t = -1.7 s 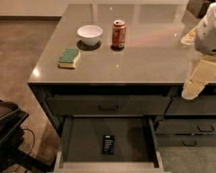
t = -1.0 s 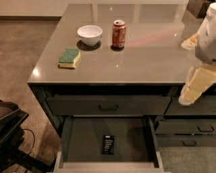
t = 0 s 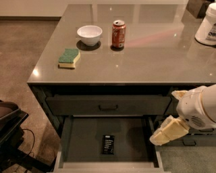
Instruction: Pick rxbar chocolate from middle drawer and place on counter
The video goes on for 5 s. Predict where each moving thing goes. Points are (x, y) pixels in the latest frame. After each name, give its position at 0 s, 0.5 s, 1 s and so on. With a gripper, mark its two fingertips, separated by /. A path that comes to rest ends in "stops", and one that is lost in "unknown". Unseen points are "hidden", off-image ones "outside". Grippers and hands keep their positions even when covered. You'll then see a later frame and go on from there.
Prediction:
white gripper with tan fingers: (153, 141)/(172, 93) (144, 145)/(165, 102) (136, 149)/(158, 111) (130, 152)/(153, 118) (126, 154)/(151, 122) (112, 154)/(134, 126) (106, 157)/(127, 130) (105, 158)/(125, 132) (103, 158)/(121, 133) (101, 158)/(117, 133) (99, 157)/(114, 131)

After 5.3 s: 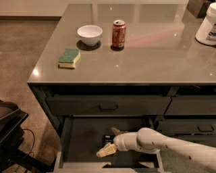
white gripper with tan fingers: (98, 155)/(112, 129) (101, 151)/(113, 125) (102, 151)/(113, 124) (102, 152)/(112, 125) (102, 154)/(111, 125) (102, 155)/(111, 126) (102, 155)/(110, 126) (106, 157)/(114, 128) (106, 158)/(114, 128) (105, 158)/(115, 129) (105, 156)/(114, 130)

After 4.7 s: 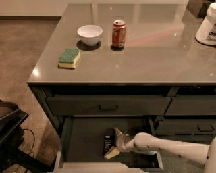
black rxbar chocolate bar: (108, 145) (109, 144) (109, 143) (109, 143) (109, 143) (111, 141) (119, 134) (125, 129) (126, 130) (128, 129) (132, 127)
white gripper with tan fingers: (105, 157)/(115, 128) (105, 155)/(113, 131) (105, 152)/(111, 133) (105, 152)/(110, 134) (105, 152)/(109, 135) (107, 149)/(111, 134) (114, 141)/(118, 126) (120, 137)/(123, 121) (121, 138)/(124, 121) (123, 138)/(126, 120) (125, 137)/(130, 118)

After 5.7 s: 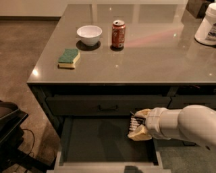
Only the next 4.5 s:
black rxbar chocolate bar: (137, 125) (139, 112) (139, 100) (140, 89) (140, 73) (138, 58) (136, 57) (135, 58) (135, 60) (134, 63)
white gripper with tan fingers: (129, 136)/(135, 115) (130, 124)/(137, 99) (131, 114)/(137, 86) (131, 103)/(137, 75) (133, 85)/(137, 59) (133, 69)/(136, 45) (131, 68)/(133, 46) (130, 68)/(133, 46) (131, 71)/(136, 40) (133, 75)/(140, 32)

